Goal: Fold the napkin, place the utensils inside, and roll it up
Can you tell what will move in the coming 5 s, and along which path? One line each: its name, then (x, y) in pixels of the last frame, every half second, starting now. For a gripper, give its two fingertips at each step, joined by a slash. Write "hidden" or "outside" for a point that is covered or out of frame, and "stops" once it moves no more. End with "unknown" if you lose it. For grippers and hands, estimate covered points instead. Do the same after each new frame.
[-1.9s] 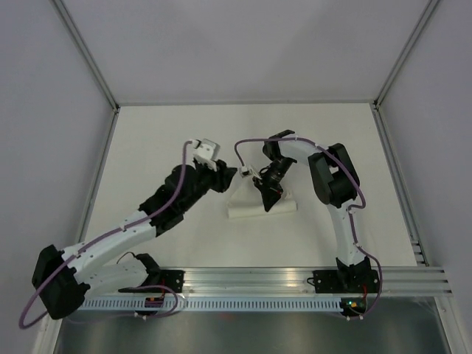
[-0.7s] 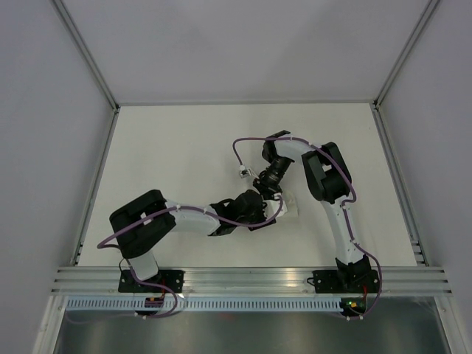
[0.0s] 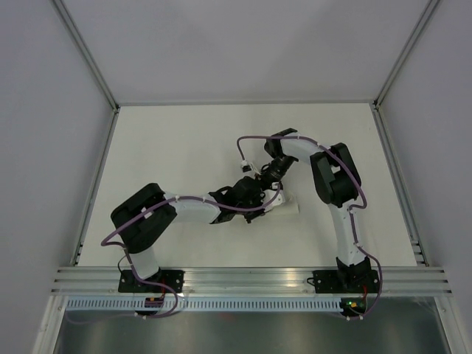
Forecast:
white napkin roll: (264, 202) (265, 205) (265, 212) (265, 216) (264, 217) (263, 217) (259, 212) (260, 210) (264, 215) stops
robot's left gripper: (264, 212)/(264, 213) (265, 213)/(266, 214) (269, 217)/(269, 217) (264, 221)/(264, 221) (264, 221)/(264, 221) (263, 220)/(263, 220) (247, 192)/(251, 191) (203, 156)/(213, 158) (249, 193)/(258, 206) (264, 207)/(268, 222) (257, 214)/(261, 229)
robot's right gripper: (266, 209)/(266, 204) (287, 164)/(291, 158) (288, 188)/(291, 175) (281, 229)/(279, 214) (269, 226)/(268, 212) (266, 218)/(266, 218) (263, 215)/(262, 214) (263, 210)/(263, 210) (266, 218)/(266, 217) stops

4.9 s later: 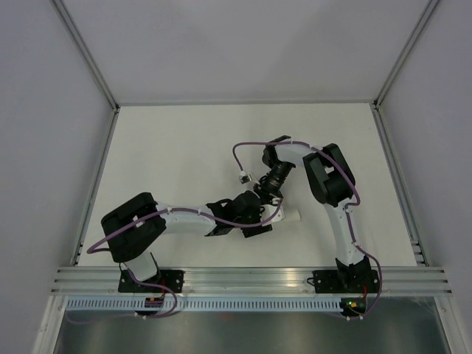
white napkin roll: (265, 217) (265, 217) (267, 215) (265, 214) (262, 215) (260, 215) (257, 213) (254, 209) stops
robot's left gripper: (257, 214)/(261, 229) (259, 216)/(260, 218) (261, 216)/(262, 218) (261, 217)/(261, 218) (258, 220)/(259, 220) (257, 221)/(258, 221) (254, 218)/(255, 217) (242, 185)/(245, 184) (199, 159)/(207, 159) (222, 173)/(245, 189) (246, 192)/(259, 214)
robot's right gripper: (267, 219)/(267, 218) (266, 207)/(266, 202) (290, 164)/(294, 158) (286, 199)/(288, 187) (277, 227)/(275, 213) (269, 223)/(268, 211) (264, 215)/(264, 212) (263, 212)/(263, 209) (258, 205)/(257, 203) (257, 206)/(257, 204) (258, 209)/(257, 208)

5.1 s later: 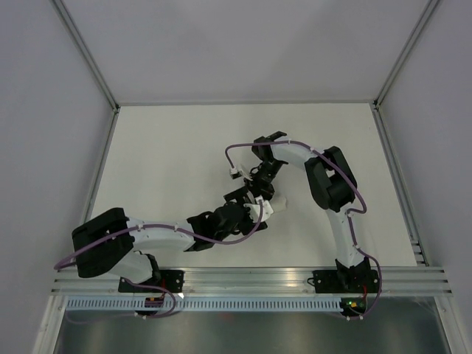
white napkin roll: (253, 209) (253, 211) (253, 211) (256, 209) (260, 208) (264, 206) (265, 208) (263, 214) (261, 217) (260, 218) (257, 213)
robot's left gripper: (245, 193)/(257, 215) (248, 202)/(257, 225) (246, 201)/(253, 218) (252, 212)/(252, 212) (256, 210)/(256, 210) (262, 207)/(262, 207) (263, 209)/(263, 209) (261, 215)/(261, 215) (259, 219)/(259, 219) (256, 219)/(259, 220) (247, 213)/(251, 213)
robot's right gripper: (258, 210)/(257, 209) (258, 211)/(258, 210) (258, 211)/(258, 210) (260, 211)/(260, 207) (269, 176)/(273, 170) (305, 153)/(310, 146) (290, 206)/(292, 194) (276, 217)/(276, 204) (275, 220)/(274, 210) (273, 218)/(272, 212) (271, 213)/(270, 208)

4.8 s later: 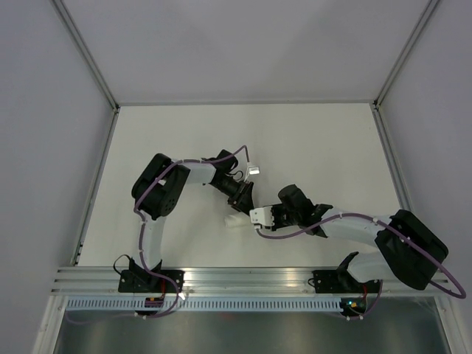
white napkin roll: (258, 217) (255, 208) (253, 200) (248, 189) (251, 182) stops
robot's left gripper: (251, 217)/(255, 217) (242, 207)/(246, 207) (235, 194)/(239, 194) (237, 195)/(240, 196) (241, 195)/(244, 195) (240, 193)/(243, 193) (240, 174)/(244, 174) (242, 178)/(245, 178) (243, 178)/(246, 178) (227, 159)/(240, 158) (203, 153)/(225, 155)
robot's right gripper: (272, 216)/(271, 210) (269, 211)/(268, 205) (266, 201)/(265, 193) (258, 183)/(259, 171) (258, 172)/(261, 160) (262, 173)/(266, 162) (265, 189)/(269, 178) (262, 192)/(266, 181) (260, 191)/(264, 181) (277, 161)/(289, 145) (313, 134)/(334, 124)

